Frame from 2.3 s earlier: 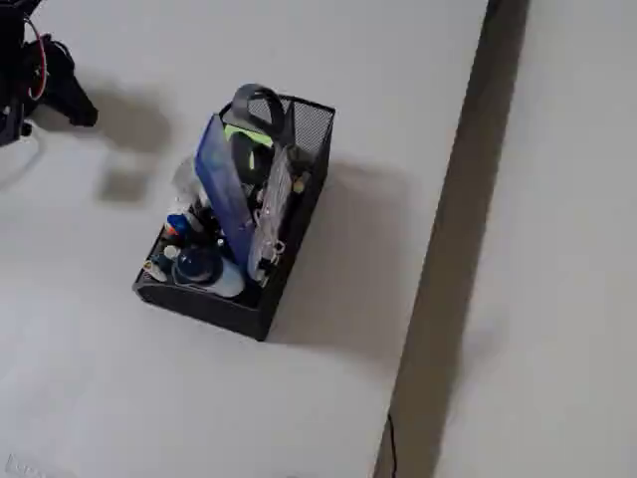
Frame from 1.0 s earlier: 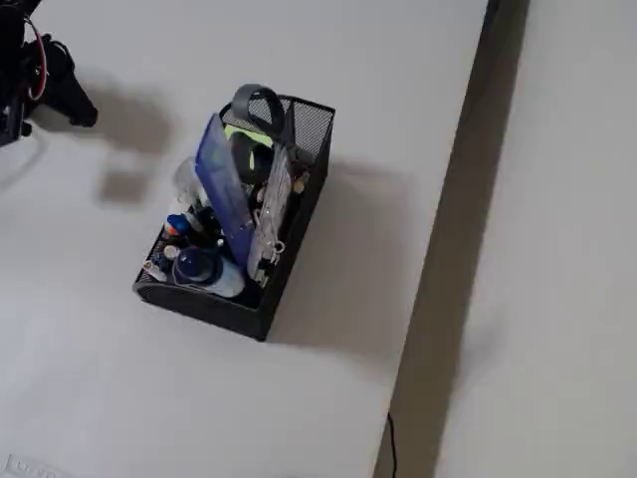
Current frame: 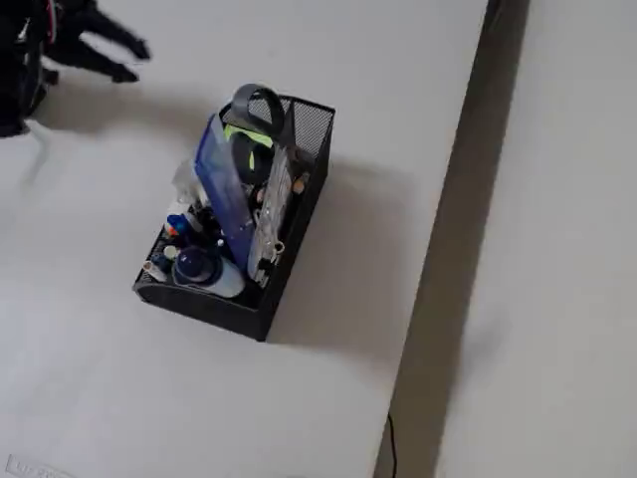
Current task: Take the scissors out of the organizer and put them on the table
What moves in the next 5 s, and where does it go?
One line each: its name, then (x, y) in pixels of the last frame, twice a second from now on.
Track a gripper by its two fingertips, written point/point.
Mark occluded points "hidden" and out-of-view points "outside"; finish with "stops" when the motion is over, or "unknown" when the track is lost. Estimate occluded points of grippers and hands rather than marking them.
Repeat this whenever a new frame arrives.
black and gray scissors: (262, 142) (262, 142) (267, 148) (268, 149) (268, 149) (268, 150) (265, 146) (247, 121) (228, 95) (177, 55) (84, 14)
clear tape dispenser: (191, 180) (191, 180) (191, 180) (191, 180) (191, 180) (191, 180) (189, 180) (181, 178) (172, 176) (169, 152) (171, 106)
black robot gripper: (136, 79)/(149, 56) (235, 94)/(259, 22) (253, 131)/(275, 82) (258, 124)/(285, 82) (263, 102)/(285, 52) (269, 101)/(288, 49) (268, 107)/(288, 63) (245, 84)/(262, 54) (221, 61)/(237, 44) (207, 48)/(221, 39) outside

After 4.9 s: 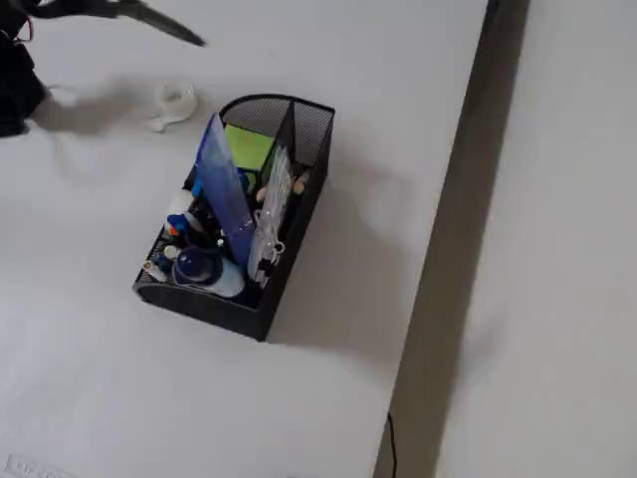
black and gray scissors: (97, 6) (34, 47) (45, 65) (73, 80) (102, 100) (106, 117) (107, 128) (106, 135) (105, 141) stops
clear tape dispenser: (171, 106) (171, 106) (171, 106) (180, 104) (202, 102) (204, 73) (205, 62) stops
black robot gripper: outside (14, 54)/(24, 45) (34, 59)/(44, 50) (55, 73)/(64, 64) (68, 98)/(77, 89) (76, 146)/(86, 138) (77, 159)/(87, 151) (74, 149)/(83, 141) (71, 141)/(80, 134) stops

